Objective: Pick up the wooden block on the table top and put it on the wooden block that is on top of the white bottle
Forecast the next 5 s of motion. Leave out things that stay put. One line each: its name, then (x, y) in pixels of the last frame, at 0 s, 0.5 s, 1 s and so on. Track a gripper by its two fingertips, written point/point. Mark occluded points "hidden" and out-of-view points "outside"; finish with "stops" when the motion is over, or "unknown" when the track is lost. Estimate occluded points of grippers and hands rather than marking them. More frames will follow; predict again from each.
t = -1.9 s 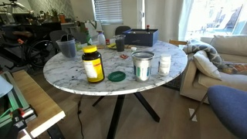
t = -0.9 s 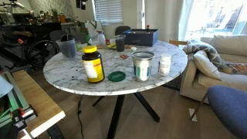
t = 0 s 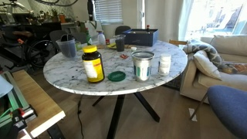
gripper: (91, 21)/(91, 19) (94, 38)/(97, 37) (95, 38)/(97, 37) (99, 39)/(97, 35) (100, 41)/(99, 37) (103, 47)/(102, 42) (104, 49)/(103, 45) (105, 49)/(104, 46) (104, 49)/(104, 46) (103, 49)/(103, 47) (102, 49)/(102, 48)

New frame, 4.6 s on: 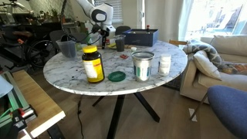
small wooden block: (103, 47) (102, 43) (102, 37) (103, 23) (103, 23) (101, 21) (100, 22) (101, 23) (103, 23) stops
gripper: (103, 49)/(103, 47) (102, 49)/(102, 48) (101, 38)/(101, 37) (104, 24)/(104, 23) (103, 24)/(104, 23) (101, 22)/(102, 21) (101, 23)/(100, 23) (102, 24)/(102, 23) (104, 24)/(104, 23) (104, 24)/(105, 23) (105, 24)/(107, 23)

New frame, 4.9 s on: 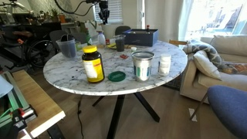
small wooden block: (105, 23) (104, 23) (101, 22) (101, 23) (101, 24) (100, 25) (101, 27) stops
gripper: (105, 24)/(106, 23) (104, 24)/(106, 23) (101, 22)/(103, 22) (100, 22)/(102, 21) (100, 24)/(102, 23) (101, 26)/(103, 25) (101, 28)/(103, 27) stops

